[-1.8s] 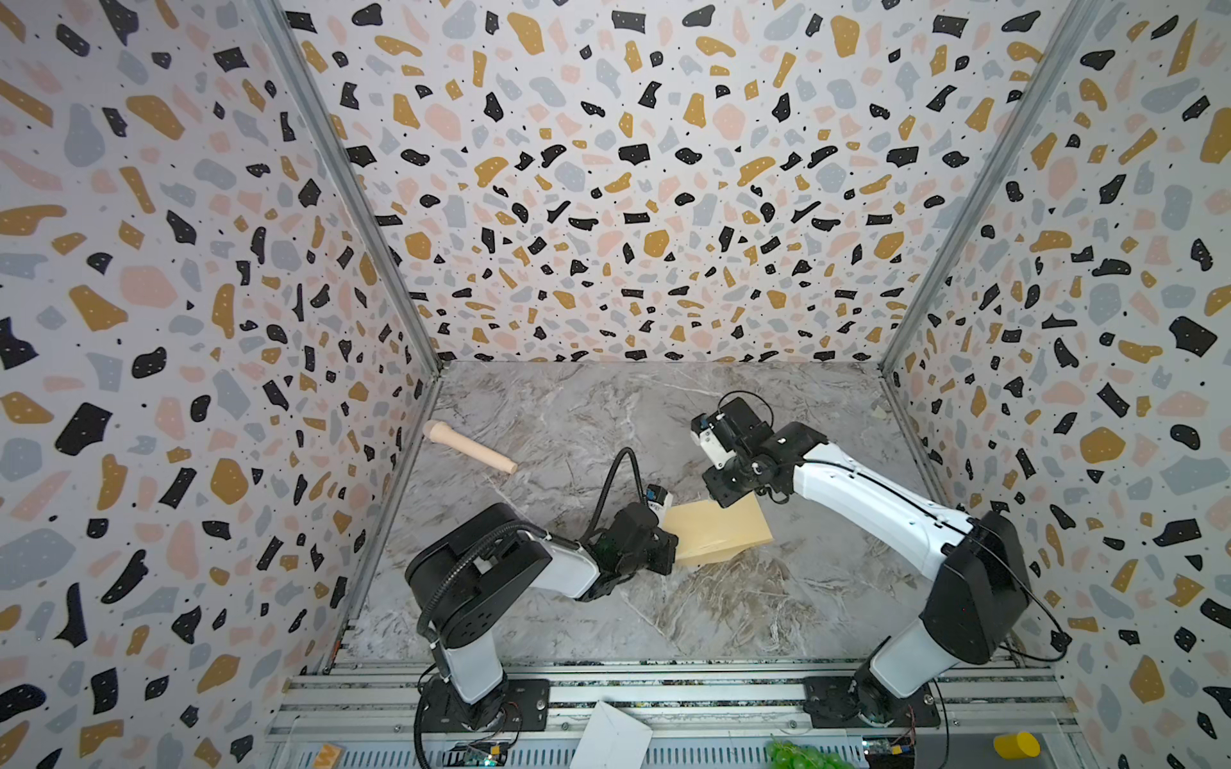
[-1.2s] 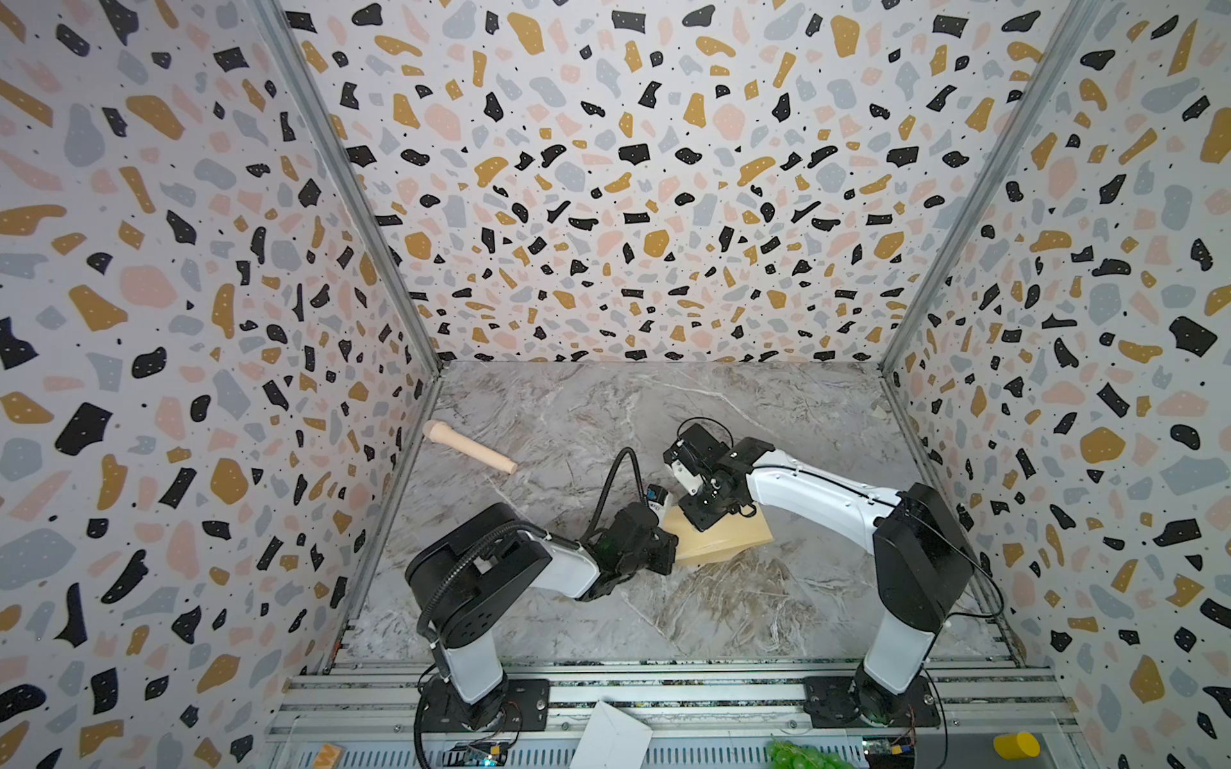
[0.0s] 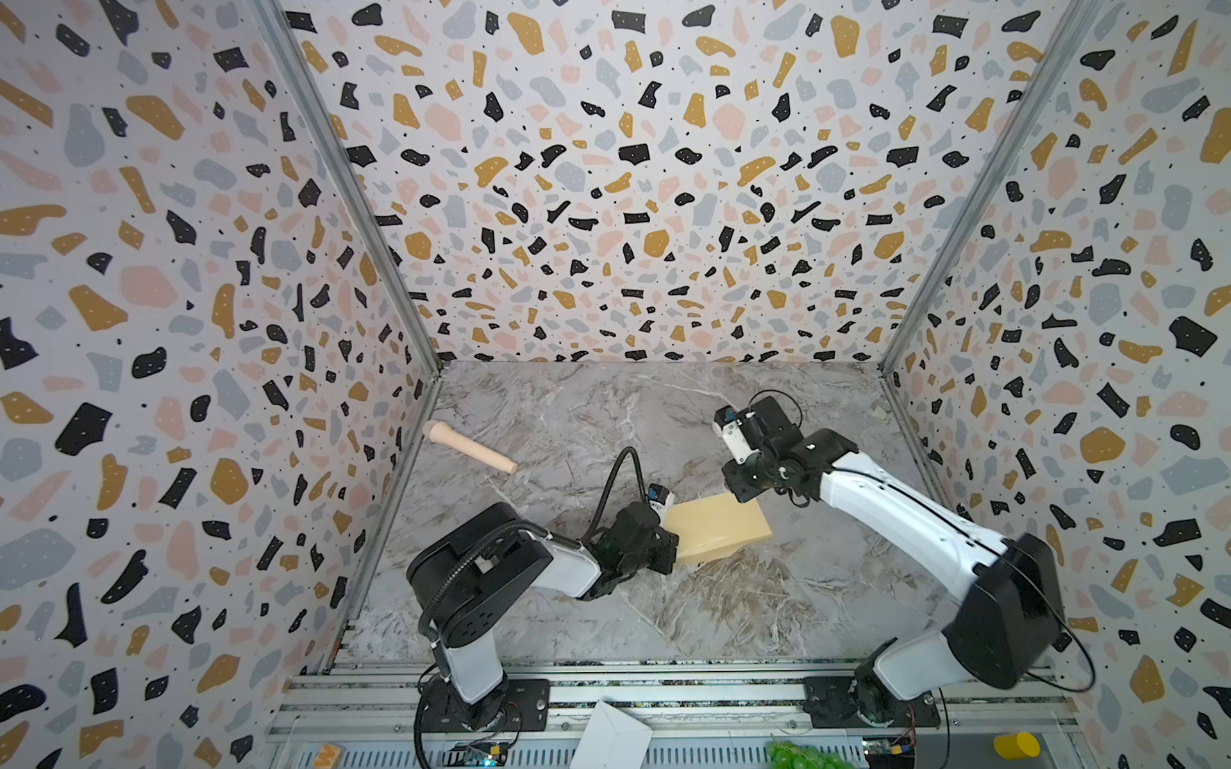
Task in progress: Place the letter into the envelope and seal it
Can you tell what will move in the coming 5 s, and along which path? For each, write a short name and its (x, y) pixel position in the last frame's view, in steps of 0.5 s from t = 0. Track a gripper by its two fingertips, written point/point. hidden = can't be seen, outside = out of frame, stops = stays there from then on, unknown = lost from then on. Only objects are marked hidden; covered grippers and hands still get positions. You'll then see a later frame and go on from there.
blue and white glue stick: hidden (744, 461) (724, 460) (706, 460) (695, 461) (677, 459) (646, 468) (633, 475) stops
robot's left gripper: (675, 540)/(675, 541) (676, 489)/(697, 496) (677, 458)/(697, 447) (690, 452)/(696, 435) (694, 448)/(696, 443) (677, 446)/(684, 446) (646, 463)/(655, 471) (643, 464)/(652, 472) stops
robot's right gripper: (728, 475)/(738, 470) (741, 460)/(752, 455) (735, 455)/(745, 447) (705, 464)/(715, 454) (698, 466)/(708, 456) (711, 473)/(748, 443) (731, 519)/(770, 520) (720, 545)/(756, 563) (719, 535)/(744, 552) (722, 545)/(731, 550) (735, 516)/(735, 516)

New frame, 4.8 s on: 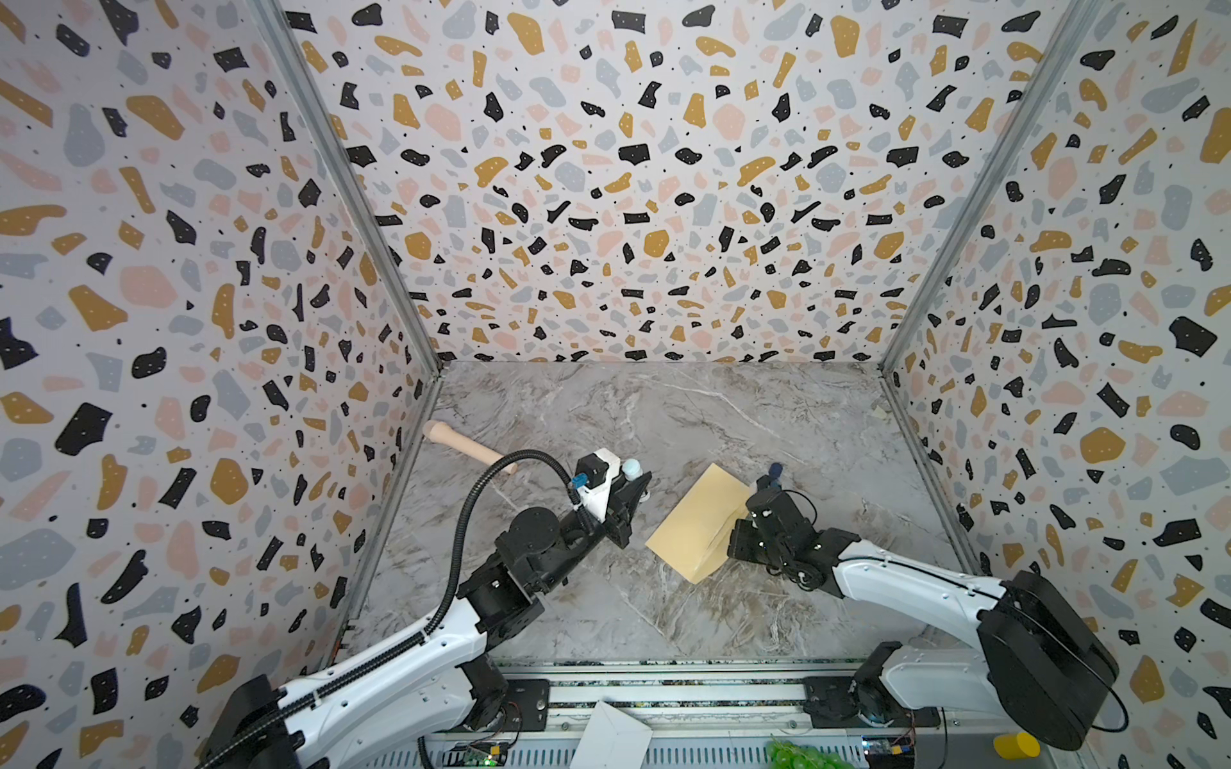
blue and white glue stick: (629, 477) (632, 484) (640, 494) (649, 511) (658, 529) (660, 533) (660, 533) (660, 533) (660, 531) (661, 521) (662, 519)
robot's left gripper: (637, 466)/(647, 473) (638, 476)/(648, 482) (647, 484)/(656, 490) (659, 511)/(667, 516) (663, 523)/(671, 527) (663, 527)/(671, 531) (663, 526)/(671, 531) (662, 526)/(671, 530) (661, 524)/(670, 528) (663, 510)/(671, 514) (662, 512)/(671, 515)
robot's right gripper: (730, 532)/(730, 533) (728, 506)/(728, 506) (709, 509)/(722, 504) (754, 493)/(760, 492) (738, 518)/(741, 518) (714, 527)/(716, 527) (691, 537)/(692, 537) (683, 532)/(684, 532) (681, 530)/(681, 530) stops

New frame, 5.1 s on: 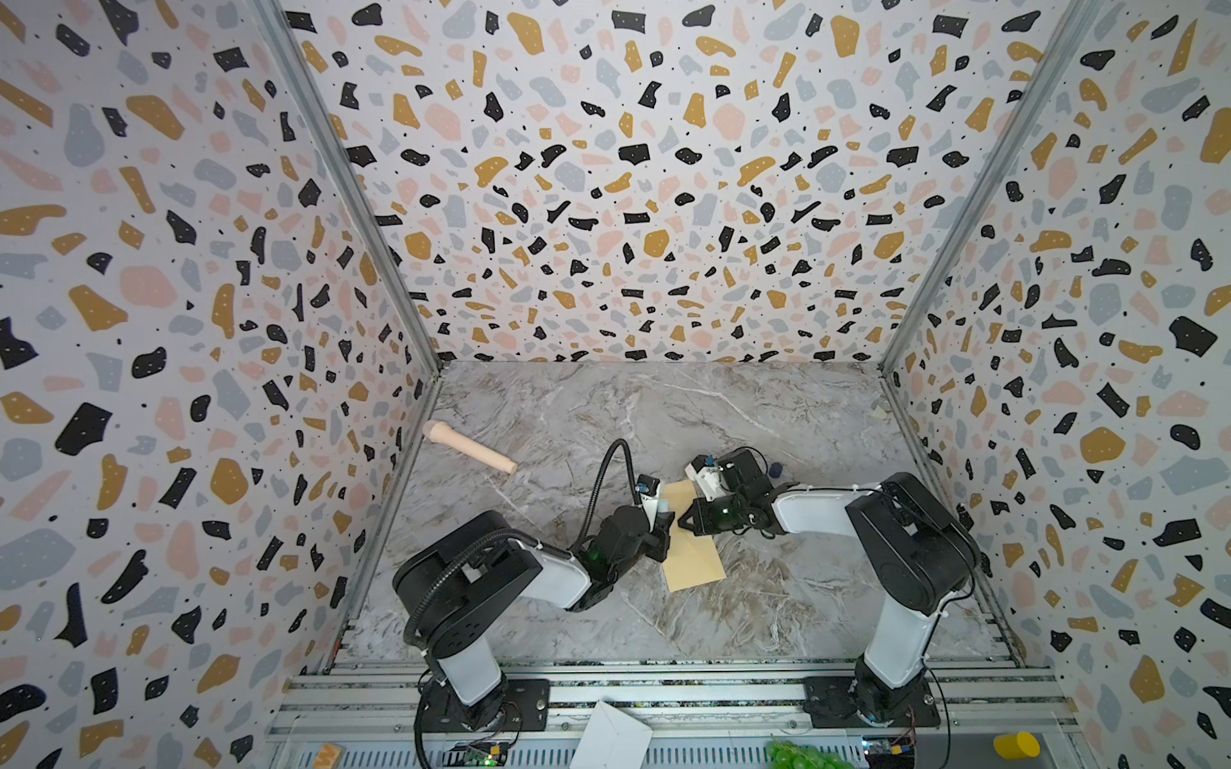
blue and white glue stick: (662, 519) (664, 517) (664, 517) (664, 517) (662, 515) (675, 480) (683, 474) (686, 476) (685, 475) (681, 470) (676, 464)
robot's left gripper: (662, 511)/(671, 515) (662, 511)/(671, 514) (664, 509)/(672, 513) (663, 509)/(672, 513) (663, 508)/(672, 512) (679, 459)/(687, 462) (687, 461)/(693, 464) (691, 463)/(696, 466) (690, 462)/(696, 465) (684, 454)/(690, 457) (678, 452)/(684, 454)
robot's right gripper: (680, 518)/(680, 518) (682, 500)/(682, 500) (680, 521)/(680, 521) (694, 542)/(694, 542) (704, 548)/(704, 548) (713, 506)/(724, 489) (700, 516)/(704, 499) (698, 510)/(700, 498) (695, 502)/(697, 495) (683, 489)/(692, 482) (677, 484)/(690, 478)

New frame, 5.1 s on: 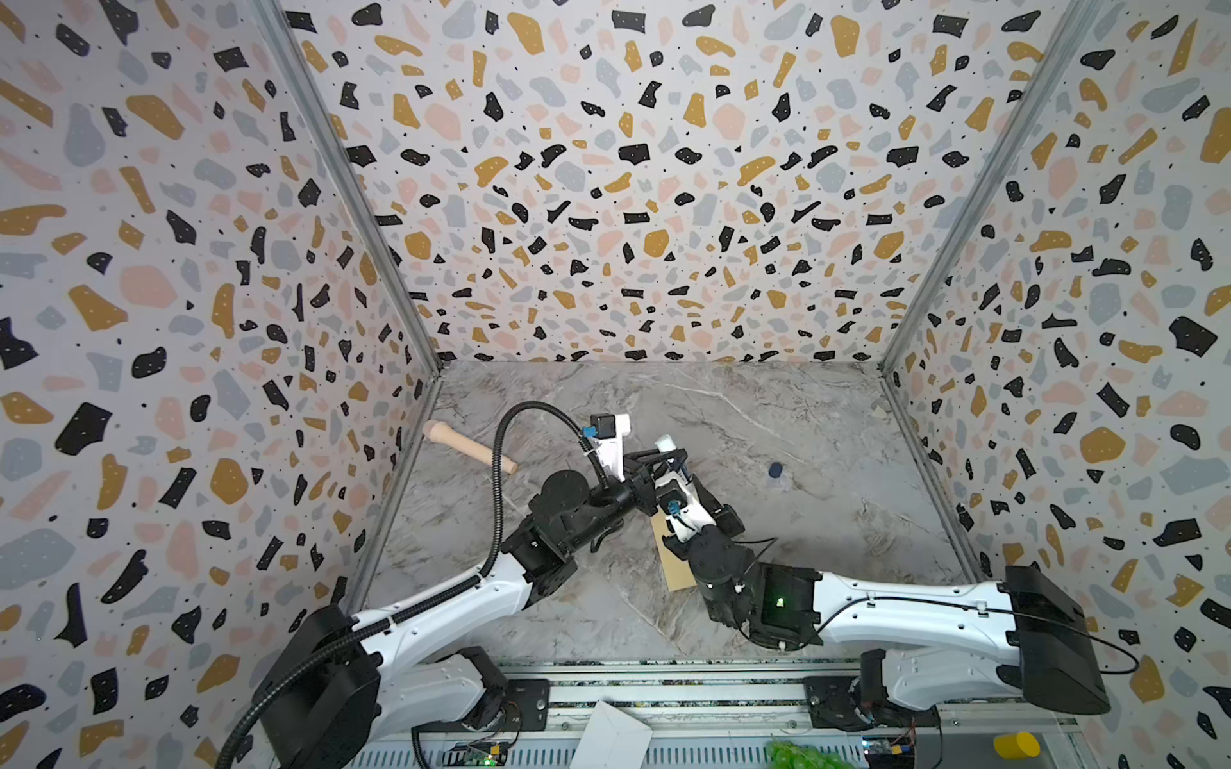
robot's right gripper: (674, 484)/(691, 476) (694, 497)/(716, 471) (688, 511)/(692, 493) (690, 500)/(692, 492) (674, 474)/(685, 468) (678, 474)/(694, 464) (703, 492)/(717, 466) (701, 500)/(703, 481) (700, 498)/(701, 482) (700, 490)/(701, 482) (680, 472)/(691, 465)

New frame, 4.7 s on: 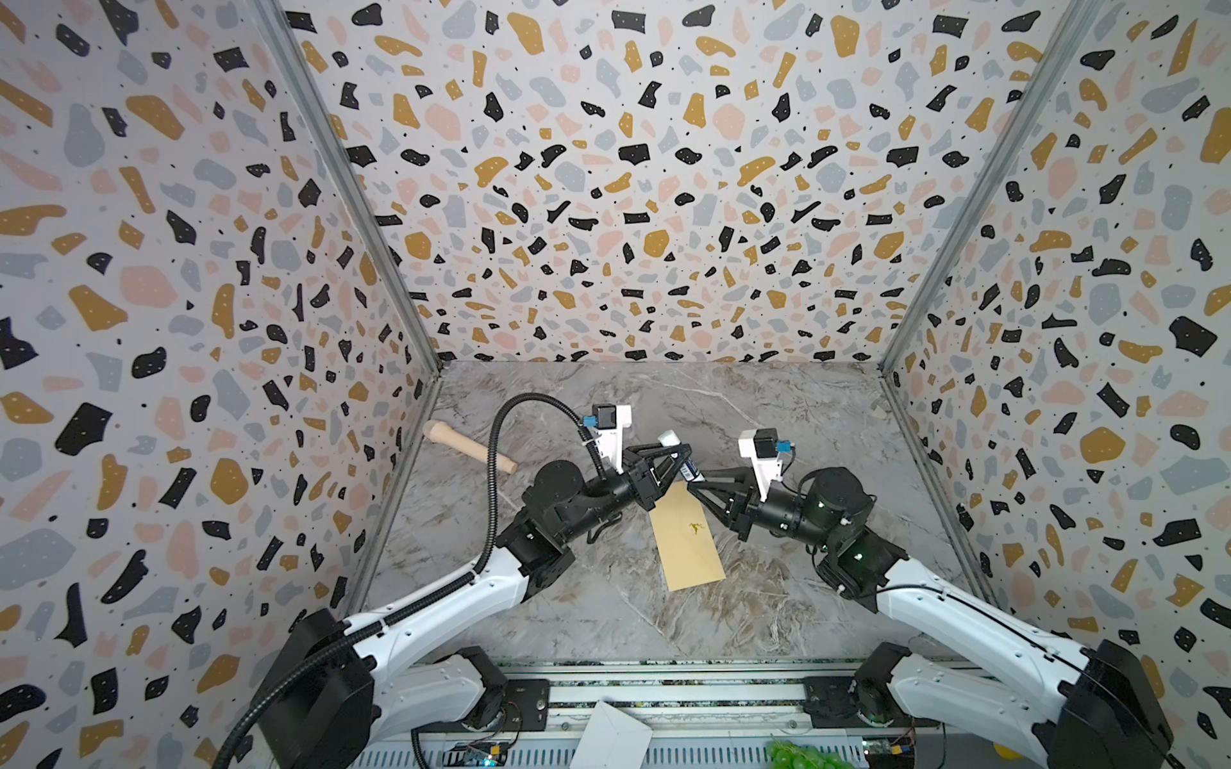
blue and white glue stick: (681, 459) (673, 454) (673, 454) (680, 462) (682, 463) (684, 465) (685, 465) (672, 450) (660, 440) (667, 461) (652, 475)
robot's left gripper: (684, 448)/(690, 451) (676, 441)/(683, 443) (676, 440)/(683, 442) (681, 448)/(687, 451) (684, 449)/(689, 453) (685, 450)/(691, 454) (686, 451)/(692, 454) (676, 438)/(682, 441) (665, 431)/(672, 433) (669, 449)/(676, 455) (659, 465)/(667, 474)
robot's right gripper: (690, 484)/(694, 476) (678, 470)/(690, 464) (677, 466)/(700, 450) (691, 497)/(702, 470) (702, 503)/(701, 480) (698, 498)/(696, 482) (697, 488)/(696, 481) (678, 473)/(683, 465) (664, 459)/(676, 454) (675, 481)/(705, 452) (693, 537)/(711, 495)

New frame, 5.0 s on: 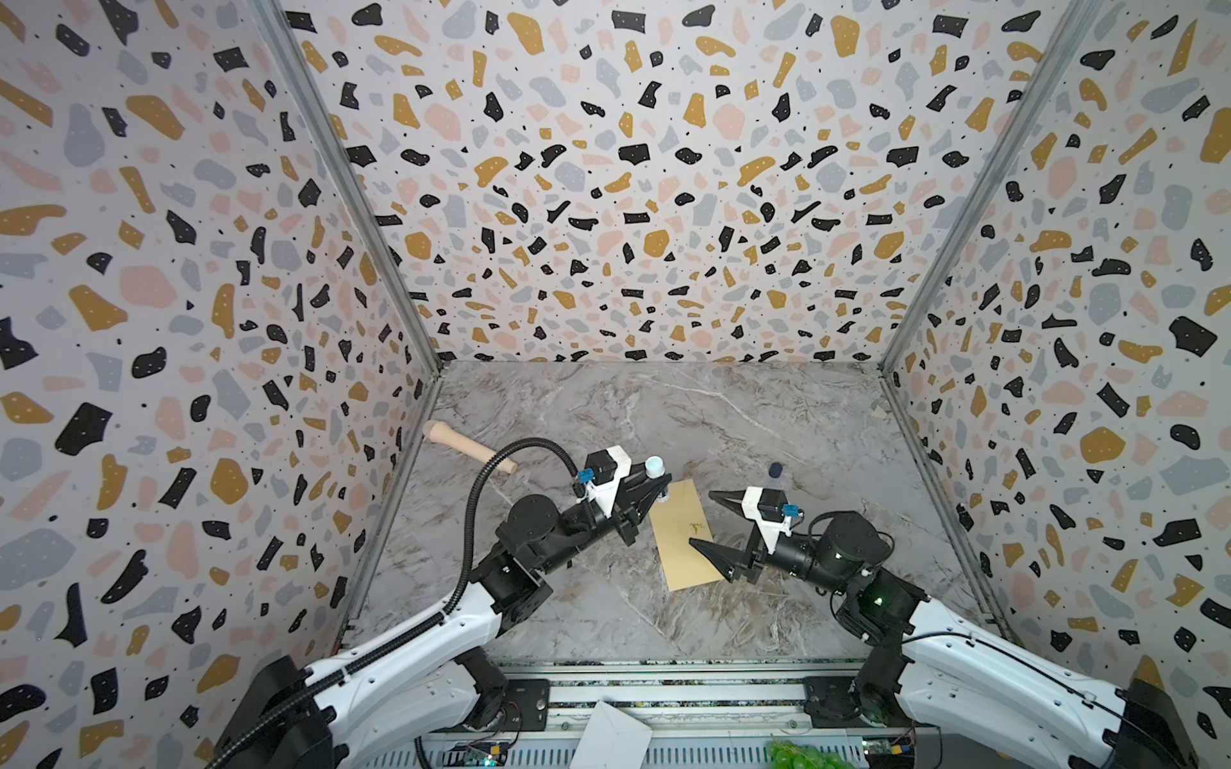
blue and white glue stick: (652, 475) (663, 466) (671, 462) (676, 465) (670, 458) (661, 448) (652, 459) (646, 471) (646, 465) (648, 467) (655, 473)
robot's left gripper: (659, 465)/(667, 474) (656, 455)/(664, 461) (676, 454)/(681, 456) (678, 453)/(683, 455) (670, 444)/(677, 445) (660, 434)/(667, 435) (660, 443)/(668, 449) (656, 468)/(664, 478) (652, 457)/(661, 465) (653, 459)/(662, 468) (658, 470)/(666, 479)
robot's right gripper: (693, 537)/(711, 495) (685, 539)/(697, 499) (688, 514)/(694, 486) (687, 495)/(688, 484) (675, 479)/(679, 472) (662, 463)/(675, 459) (683, 474)/(722, 449) (700, 524)/(729, 487) (694, 523)/(719, 487) (680, 459)/(704, 433) (650, 474)/(672, 458)

